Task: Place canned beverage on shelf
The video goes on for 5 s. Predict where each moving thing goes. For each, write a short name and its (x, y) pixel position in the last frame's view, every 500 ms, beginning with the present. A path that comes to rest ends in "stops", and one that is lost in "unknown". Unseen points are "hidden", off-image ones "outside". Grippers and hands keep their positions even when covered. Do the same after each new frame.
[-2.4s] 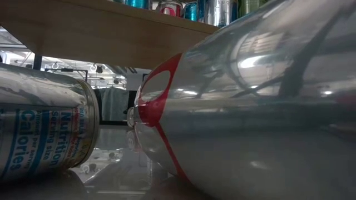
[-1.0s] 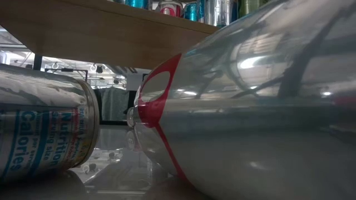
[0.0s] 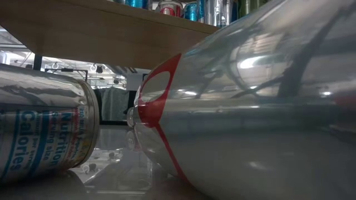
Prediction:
silver bottle with red markings: (251, 107) (251, 107) (251, 107) (250, 107) (244, 106) stops

